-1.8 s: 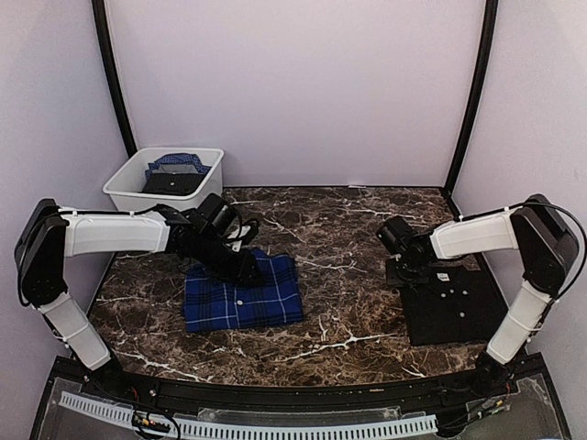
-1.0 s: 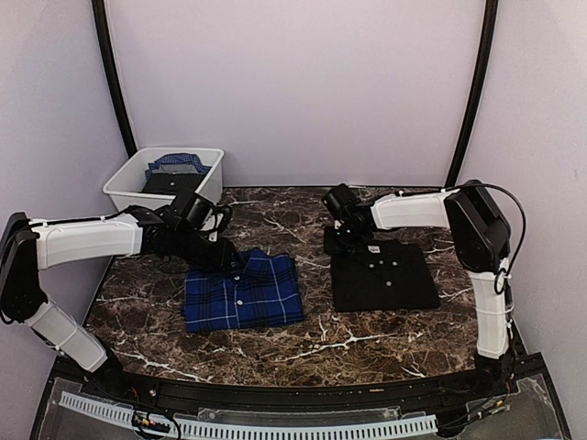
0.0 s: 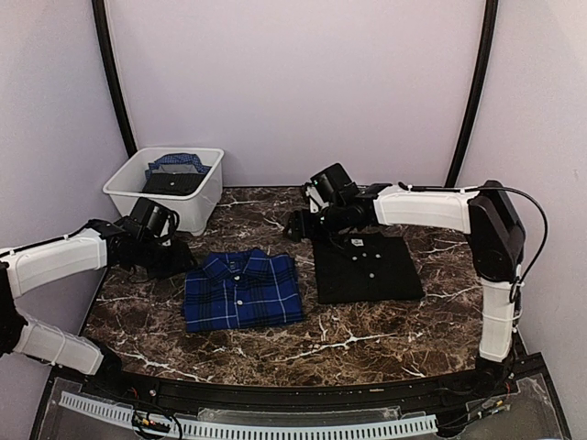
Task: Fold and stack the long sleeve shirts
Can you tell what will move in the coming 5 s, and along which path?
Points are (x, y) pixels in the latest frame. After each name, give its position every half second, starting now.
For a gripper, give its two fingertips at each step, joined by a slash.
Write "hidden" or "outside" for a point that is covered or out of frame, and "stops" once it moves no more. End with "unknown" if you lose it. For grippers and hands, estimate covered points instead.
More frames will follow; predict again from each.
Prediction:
blue plaid folded shirt: (242, 291) (242, 291) (242, 291) (246, 284) (251, 269) (304, 249) (362, 253) (370, 255) (371, 258) (370, 260) (368, 262)
robot's left gripper: (180, 271)/(197, 264) (176, 300)/(198, 286) (187, 300)/(206, 287) (201, 294)/(203, 293) (212, 263)/(212, 262) (262, 241)/(263, 240) (328, 244)/(329, 244) (337, 251)/(338, 251) (336, 255)/(337, 255) (328, 265)/(329, 265) (324, 266)/(330, 264)
robot's right gripper: (284, 236)/(306, 237) (275, 272)/(298, 271) (276, 283)/(297, 281) (278, 279)/(279, 279) (280, 261)/(281, 261) (336, 233)/(337, 233) (396, 242)/(396, 242) (404, 242)/(405, 242) (407, 242)/(421, 243) (395, 231)/(412, 232) (398, 256)/(413, 258)

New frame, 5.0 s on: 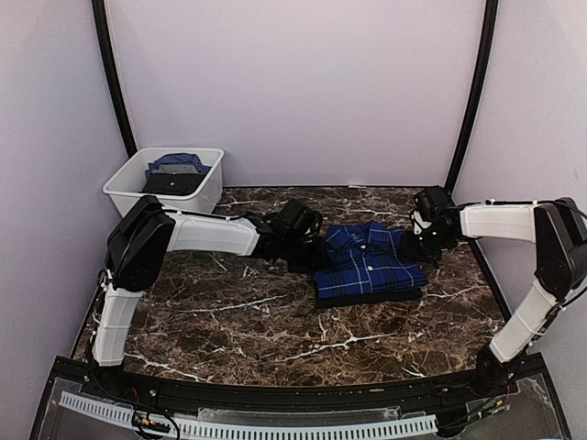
blue plaid folded shirt: (368, 262) (368, 262) (368, 262) (368, 262) (377, 254) (402, 231) (408, 223) (409, 220) (410, 216) (412, 213) (414, 210)
black folded shirt: (366, 271) (366, 271) (366, 271) (366, 271) (375, 263) (401, 239) (409, 232) (410, 229) (412, 226) (414, 223) (415, 220)
robot's left gripper: (323, 266)/(331, 263) (292, 239)/(324, 227) (242, 218)/(273, 203) (238, 220)/(269, 205) (234, 222)/(265, 207) (234, 222)/(265, 207) (235, 222)/(266, 208) (239, 225)/(268, 211) (238, 228)/(268, 214) (238, 228)/(268, 214) (236, 222)/(267, 212)
robot's right gripper: (398, 255)/(414, 257) (366, 234)/(399, 236) (304, 285)/(336, 282) (285, 309)/(318, 311) (303, 289)/(333, 297) (337, 247)/(364, 258) (364, 249)/(391, 259) (398, 248)/(424, 262) (406, 230)/(431, 244) (407, 232)/(432, 245) (385, 230)/(414, 240)

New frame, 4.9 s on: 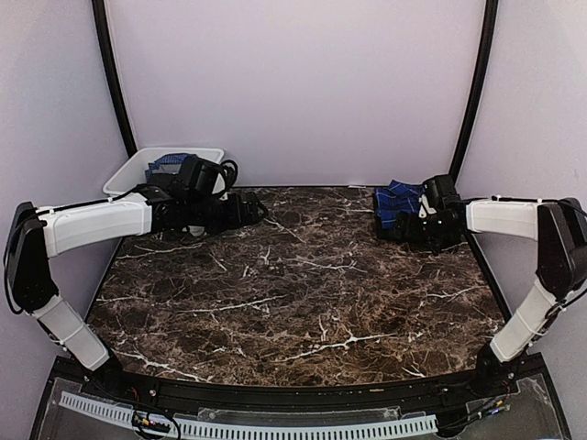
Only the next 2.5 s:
robot's left gripper: (236, 223)/(267, 212) (234, 216)/(265, 208) (230, 211)/(261, 204) (226, 205)/(258, 198) stops
robot's right gripper: (391, 232)/(419, 242) (357, 218)/(389, 224) (358, 193)/(391, 199) (366, 182)/(399, 190) (371, 177)/(404, 186) (375, 174)/(407, 183)

